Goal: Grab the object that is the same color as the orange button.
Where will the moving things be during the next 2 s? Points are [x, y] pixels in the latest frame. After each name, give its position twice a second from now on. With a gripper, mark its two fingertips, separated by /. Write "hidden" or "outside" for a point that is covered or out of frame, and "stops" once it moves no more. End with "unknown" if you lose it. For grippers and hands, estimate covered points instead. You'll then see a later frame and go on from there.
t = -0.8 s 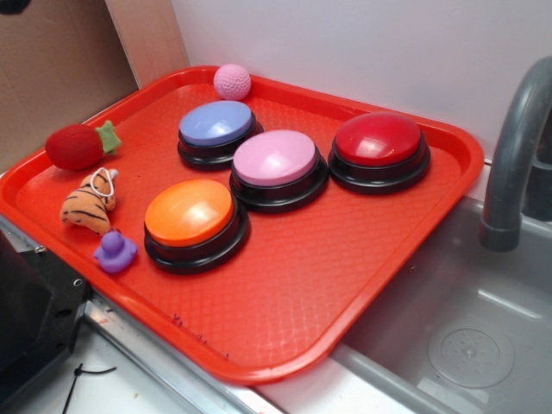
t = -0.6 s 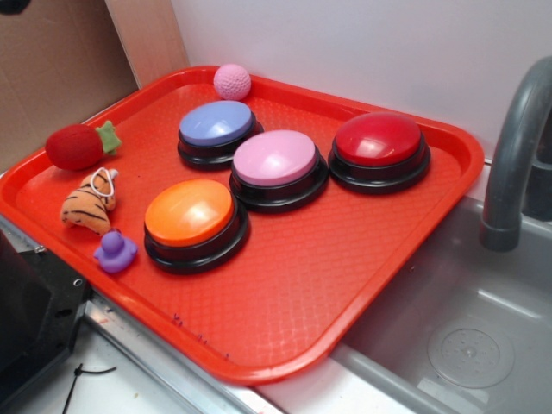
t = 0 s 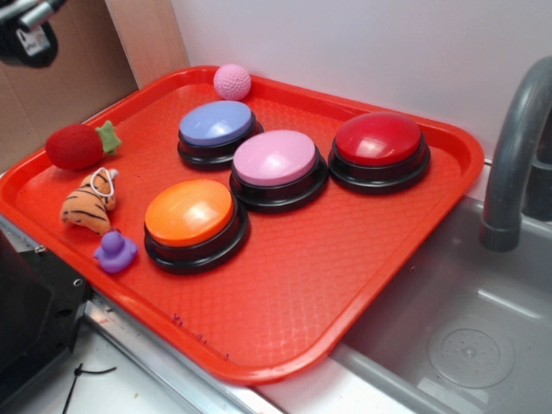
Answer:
robot's right gripper: outside/[43, 54] [26, 129]/[83, 132] [40, 181]/[102, 183] [64, 205]/[122, 204] [80, 214]/[123, 213]

